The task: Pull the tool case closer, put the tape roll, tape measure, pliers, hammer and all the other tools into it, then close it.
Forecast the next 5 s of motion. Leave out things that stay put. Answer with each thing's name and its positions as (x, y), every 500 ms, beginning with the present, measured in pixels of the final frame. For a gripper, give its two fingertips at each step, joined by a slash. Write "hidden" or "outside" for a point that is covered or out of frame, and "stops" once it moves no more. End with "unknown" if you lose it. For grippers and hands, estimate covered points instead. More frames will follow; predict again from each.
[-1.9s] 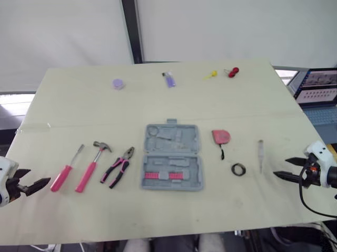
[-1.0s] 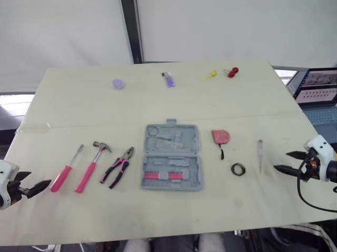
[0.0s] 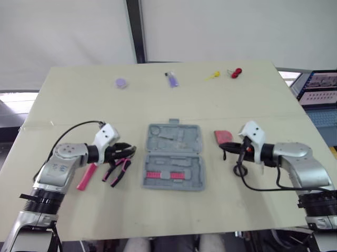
grey tool case: (173, 157) (173, 157) (173, 157) (175, 157) (177, 157) (178, 172) (178, 188) (179, 198) (180, 203) (180, 207) (180, 207)
left gripper: (132, 145)/(135, 151) (138, 148)/(138, 150) (144, 150)/(144, 152) (150, 152)/(150, 153) (153, 151)/(153, 152) (151, 168)/(151, 169) (149, 185)/(149, 187) (149, 194)/(149, 196) (150, 198)/(150, 200) (150, 202)/(150, 203) (149, 203)/(149, 204)
right gripper: (220, 145)/(219, 146) (216, 146)/(216, 148) (210, 150)/(210, 152) (206, 153)/(206, 155) (201, 154)/(201, 155) (201, 167)/(201, 168) (202, 180)/(202, 181) (204, 190)/(204, 191) (205, 196)/(205, 197) (205, 200)/(205, 201) (205, 201)/(205, 202)

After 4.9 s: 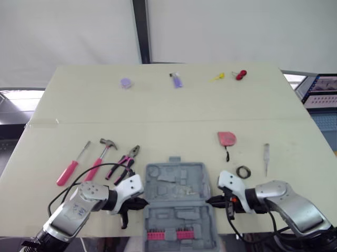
left gripper: (150, 203)/(150, 204) (149, 204)/(149, 205) (144, 204)/(144, 205) (140, 204)/(140, 205) (106, 181)/(115, 188) (51, 168)/(59, 173) (62, 158)/(68, 164) (117, 138)/(129, 152) (173, 149)/(178, 173) (193, 156)/(195, 183) (196, 158)/(197, 186)
right gripper: (205, 201)/(205, 202) (205, 201)/(205, 202) (211, 199)/(211, 200) (217, 197)/(217, 198) (255, 176)/(249, 182) (301, 163)/(285, 168) (299, 160)/(282, 165) (272, 153)/(259, 163) (248, 162)/(241, 172) (244, 167)/(238, 176) (243, 171)/(239, 178)

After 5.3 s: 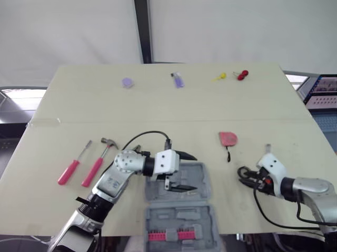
grey tool case: (180, 208) (180, 208) (180, 208) (180, 208) (180, 208) (177, 208) (177, 208) (177, 208) (177, 207) (175, 204) (175, 204)
black tape roll: (244, 172) (244, 172) (223, 165) (190, 155) (155, 165) (153, 169) (152, 170) (152, 172) (151, 172) (150, 169) (150, 169)
left gripper: (197, 160)/(197, 188) (198, 160)/(199, 188) (177, 160)/(182, 186) (142, 160)/(153, 183) (125, 175)/(144, 195) (122, 176)/(140, 194) stops
right gripper: (243, 173)/(239, 180) (240, 172)/(238, 176) (220, 168)/(219, 170) (187, 159)/(186, 161) (152, 167)/(151, 169) (150, 172)/(150, 174) (149, 174)/(149, 176) (148, 175)/(148, 177) (147, 175)/(147, 179) (149, 170)/(146, 187) (145, 164)/(144, 179)

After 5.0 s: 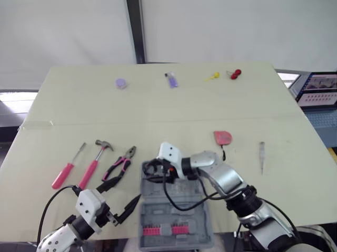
left gripper: (122, 176)/(141, 194) (122, 174)/(140, 192) (122, 174)/(140, 191) (123, 173)/(141, 190) (123, 174)/(141, 191) (123, 174)/(141, 191) (90, 166)/(106, 181) (36, 177)/(40, 179) (35, 176)/(41, 178) (84, 151)/(102, 165) (163, 146)/(169, 171)
right gripper: (145, 164)/(144, 179) (142, 164)/(142, 167) (143, 165)/(142, 169) (143, 165)/(142, 169) (143, 166)/(142, 170) (143, 166)/(143, 171) (186, 136)/(181, 144) (278, 154)/(263, 162) (295, 154)/(278, 162) (266, 142)/(251, 149) (223, 154)/(218, 156)

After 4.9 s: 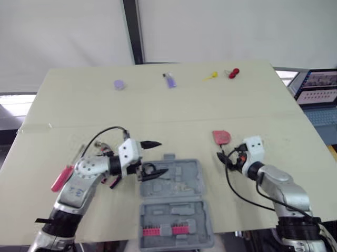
pink tape measure: (224, 138) (227, 152) (231, 166) (235, 181) (233, 196) (234, 196) (234, 196) (234, 196) (234, 196) (229, 191) (206, 172)
left gripper: (162, 144)/(168, 170) (168, 153)/(172, 179) (174, 161)/(175, 188) (180, 170)/(179, 197) (180, 173)/(179, 201) (181, 174)/(180, 202) (182, 175)/(180, 205) (182, 176)/(180, 207) (182, 177)/(179, 208) (181, 174)/(179, 204) (148, 171)/(156, 197)
right gripper: (223, 151)/(217, 153) (226, 165)/(222, 167) (230, 179)/(227, 180) (234, 193)/(232, 194) (232, 209)/(230, 211) (243, 210)/(228, 224) (239, 199)/(232, 218) (234, 189)/(236, 212) (231, 185)/(236, 209) (227, 182)/(230, 202) (205, 164)/(207, 182)

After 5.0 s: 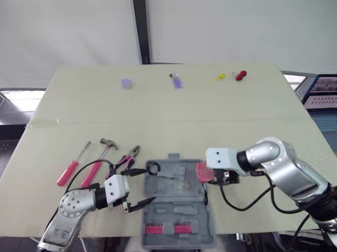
pink tape measure: (206, 172) (198, 167) (194, 167) (192, 169) (192, 169) stops
left gripper: (148, 171)/(156, 197) (151, 165)/(160, 191) (151, 163)/(161, 189) (152, 163)/(162, 189) stops
right gripper: (205, 164)/(207, 182) (197, 159)/(199, 176) (193, 159)/(195, 177) (192, 160)/(193, 178) (191, 160)/(192, 178) (191, 160)/(192, 179) (189, 157)/(191, 182) (192, 158)/(193, 180) (188, 163)/(189, 167) (188, 166)/(189, 170) (188, 166)/(189, 171)

